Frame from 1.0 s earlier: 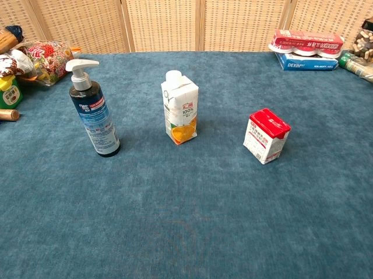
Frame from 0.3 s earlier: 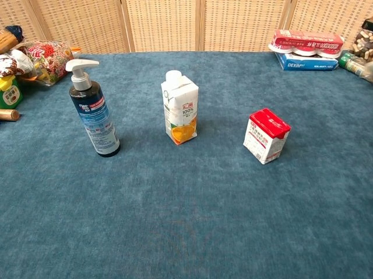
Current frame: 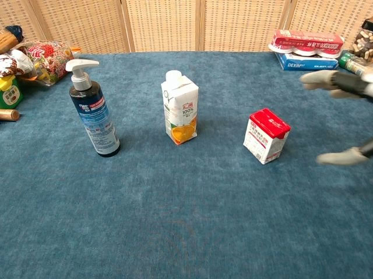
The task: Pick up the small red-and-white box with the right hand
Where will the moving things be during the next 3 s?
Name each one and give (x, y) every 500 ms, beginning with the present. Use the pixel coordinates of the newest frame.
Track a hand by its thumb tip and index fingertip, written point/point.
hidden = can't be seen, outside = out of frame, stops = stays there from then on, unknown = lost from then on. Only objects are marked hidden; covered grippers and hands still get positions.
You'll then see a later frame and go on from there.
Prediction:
small red-and-white box: (267, 135) (267, 135) (267, 135) (267, 135) (269, 135) (275, 119) (285, 61)
right hand: (317, 159)/(300, 79) (268, 149)/(264, 84) (254, 144)/(256, 84) (252, 146)/(256, 89) (259, 146)/(267, 95) (269, 129)/(281, 99) (277, 71)/(294, 40)

